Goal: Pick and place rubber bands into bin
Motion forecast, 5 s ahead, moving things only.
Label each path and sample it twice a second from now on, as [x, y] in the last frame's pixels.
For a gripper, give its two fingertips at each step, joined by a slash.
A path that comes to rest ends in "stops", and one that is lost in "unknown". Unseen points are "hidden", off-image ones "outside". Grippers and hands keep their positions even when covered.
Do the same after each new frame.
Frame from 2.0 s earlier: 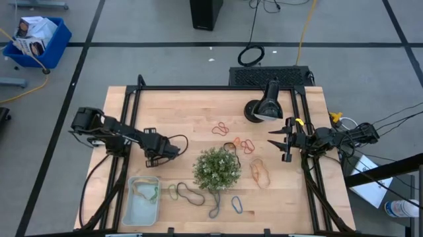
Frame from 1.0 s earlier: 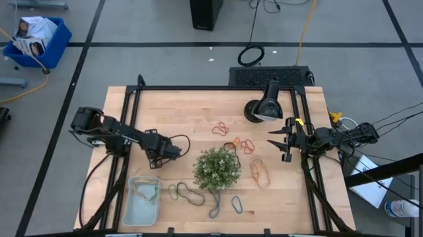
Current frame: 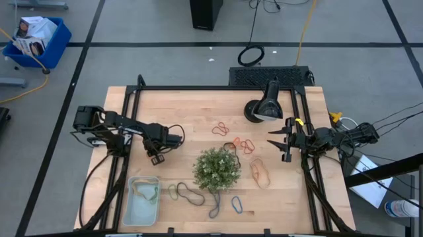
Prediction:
orange rubber band: [150, 155] [149, 153] [143, 144] stops
robot's left gripper: [150, 149]/[151, 152] [151, 149]/[152, 150] [153, 143]/[153, 143] [155, 138]/[155, 138] [149, 134]/[152, 135] [150, 136]/[155, 138] [148, 134]/[160, 139] [140, 137]/[151, 139] [139, 135]/[147, 139] [138, 131]/[146, 135] [137, 132]/[144, 137]

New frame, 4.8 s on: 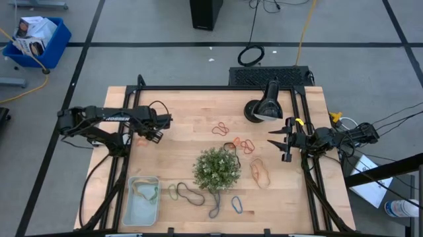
orange rubber band: [142, 142] [142, 142] [142, 142] [142, 142] [141, 142] hidden hidden hidden [152, 176] hidden hidden
robot's left gripper: [137, 131]/[145, 136] [136, 133]/[142, 139] [141, 133]/[145, 140] [143, 137]/[145, 140] [144, 137]/[144, 137] [148, 134]/[148, 134] [150, 128]/[150, 128] [162, 131]/[162, 131] [156, 167]/[156, 167] [148, 186]/[148, 186] [149, 191]/[150, 191]

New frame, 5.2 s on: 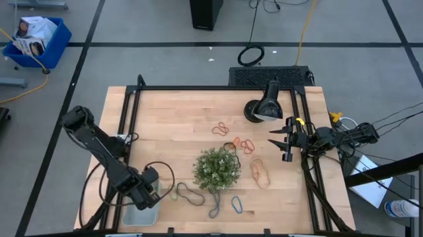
robot's left gripper: [149, 190]/[149, 191] [146, 188]/[147, 189] [146, 188]/[147, 189] [140, 189]/[145, 195] [157, 171]/[160, 177] [167, 165]/[168, 173] [170, 176]/[170, 184] stops

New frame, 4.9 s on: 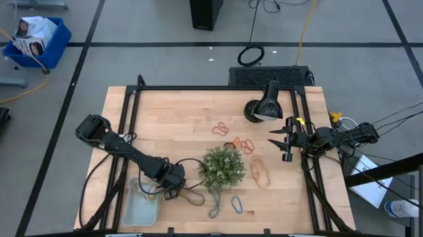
robot's left gripper: [171, 178]/[173, 185] [170, 179]/[172, 186] [172, 182]/[172, 183] [173, 181]/[173, 181] [172, 177]/[172, 177] [158, 183]/[158, 183] [147, 184]/[147, 184] [149, 185]/[149, 185] [151, 181]/[152, 183] [150, 183]/[151, 185] [149, 183]/[150, 185]

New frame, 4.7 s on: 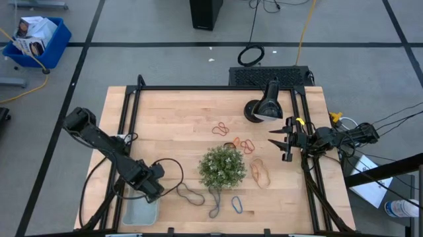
robot's left gripper: [149, 183]/[150, 185] [149, 183]/[150, 185] [148, 182]/[151, 186] [146, 183]/[149, 190] [172, 170]/[174, 177] [181, 177]/[182, 184] [178, 181]/[181, 187] [178, 180]/[181, 186] [178, 180]/[181, 186] [178, 181]/[180, 185] [178, 184]/[178, 185]

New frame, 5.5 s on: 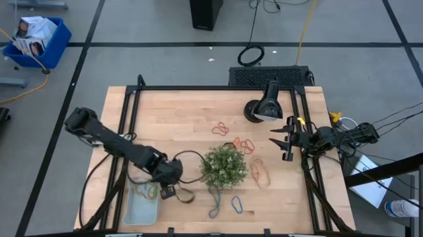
long dark rubber band: [182, 192] [169, 192] [155, 193] [149, 193] stops
robot's left gripper: [172, 183]/[172, 184] [155, 181]/[155, 181] [142, 182]/[142, 182] [147, 183]/[147, 184] [152, 180]/[152, 181] [152, 182]/[152, 184] [154, 181]/[154, 184] [155, 184]/[155, 187] [157, 183]/[158, 186] [155, 186]/[157, 193] [150, 189]/[151, 197]

